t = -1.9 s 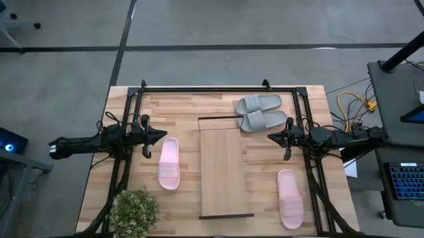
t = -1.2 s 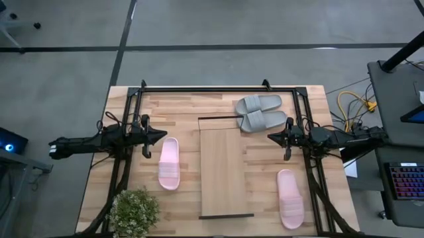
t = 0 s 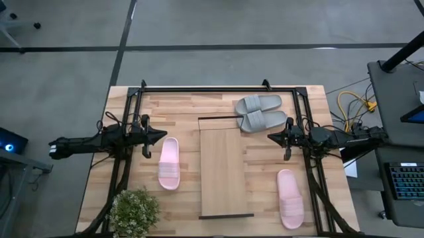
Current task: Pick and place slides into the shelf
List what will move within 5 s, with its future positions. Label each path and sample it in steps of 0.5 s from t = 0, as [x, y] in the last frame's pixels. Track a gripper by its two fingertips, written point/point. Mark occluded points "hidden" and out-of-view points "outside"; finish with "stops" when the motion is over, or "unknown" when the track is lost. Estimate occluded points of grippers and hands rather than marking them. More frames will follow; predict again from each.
robot's left gripper: [168, 134]/[168, 134] [168, 134]/[168, 134] [168, 134]/[168, 134] [168, 134]/[168, 134] [168, 134]/[168, 134] [168, 134]/[168, 134] [168, 133]/[168, 133] [169, 131]/[169, 131] [172, 127]/[172, 127] [179, 122]/[179, 122] [190, 120]/[190, 120]
robot's right gripper: [267, 136]/[267, 136] [267, 136]/[267, 136] [267, 136]/[267, 136] [267, 135]/[267, 135] [267, 134]/[267, 134] [268, 133]/[268, 133] [268, 133]/[268, 133] [270, 128]/[270, 128] [271, 126]/[271, 126] [269, 124]/[269, 124] [266, 123]/[266, 123]

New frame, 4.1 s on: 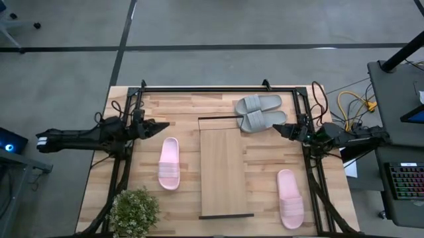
robot's left gripper: [173, 126]/[173, 126] [182, 121]/[182, 121] [191, 117]/[191, 117] [193, 112]/[193, 112] [199, 119]/[199, 119] stops
robot's right gripper: [272, 125]/[272, 125] [269, 123]/[269, 123] [264, 126]/[264, 126] [262, 142]/[262, 142] [272, 152]/[272, 152] [276, 164]/[276, 164] [279, 172]/[279, 172] [281, 182]/[281, 182] [286, 188]/[286, 188] [291, 195]/[290, 192] [291, 197]/[291, 192]

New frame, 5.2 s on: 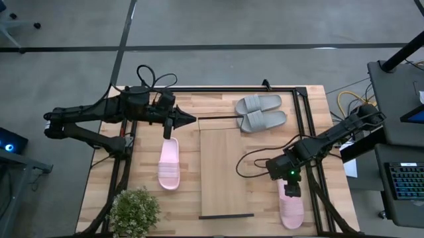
pink slide sandal: [290, 199] [290, 199] [290, 199] [292, 201] [293, 204] [293, 206] [294, 206] [295, 206] [295, 206] [294, 206] [289, 202]
robot's right gripper: [291, 197]/[291, 192] [290, 203]/[290, 199] [290, 203]/[289, 199] [289, 206]/[289, 202] [292, 211]/[292, 206] [292, 209]/[292, 208] [294, 211]/[294, 209] [297, 212]/[296, 209] [298, 212]/[298, 211] [295, 211]/[295, 211] [284, 206]/[284, 206]

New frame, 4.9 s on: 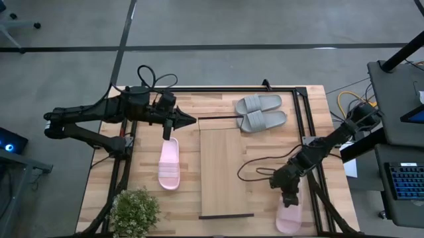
pink slide sandal: [290, 204] [282, 197] [274, 189] [264, 180] [251, 170] [243, 163] [242, 162] [242, 162] [244, 167] [232, 181] [223, 192]
robot's right gripper: [286, 207]/[286, 207] [283, 206]/[283, 206] [273, 195]/[273, 195] [264, 182]/[264, 182] [247, 168]/[247, 168] [241, 159]/[241, 159] [241, 160]/[241, 160] [240, 159]/[240, 159] [242, 165]/[242, 165] [227, 181]/[227, 181] [219, 189]/[219, 189]

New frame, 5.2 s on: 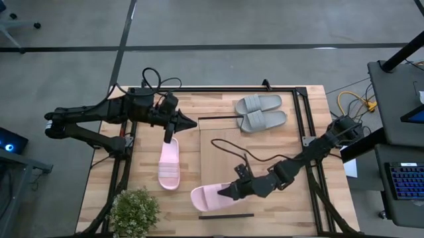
pink slide sandal: [221, 195] [222, 196] [223, 198] [224, 202] [226, 203] [223, 206] [222, 206] [222, 205] [222, 204] stops
robot's right gripper: [218, 192]/[218, 192] [219, 192]/[219, 192] [220, 195]/[220, 195] [219, 198]/[219, 198] [222, 198]/[222, 198] [217, 204]/[217, 204] stops

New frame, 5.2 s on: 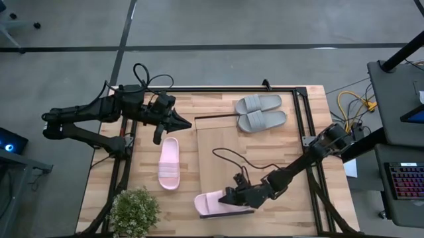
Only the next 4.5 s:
robot's left gripper: [191, 125]/[191, 125] [191, 126]/[191, 126] [191, 127]/[191, 127] [191, 127]/[191, 127] [190, 129]/[190, 129] [184, 136]/[184, 136] [179, 139]/[179, 139] [172, 149]/[172, 149] [166, 160]/[166, 160] [165, 158]/[165, 161]
robot's right gripper: [219, 200]/[220, 200] [220, 199]/[222, 199] [218, 197]/[222, 197] [225, 193]/[230, 193] [230, 186]/[234, 186] [227, 176]/[232, 174] [237, 167]/[241, 165] stops

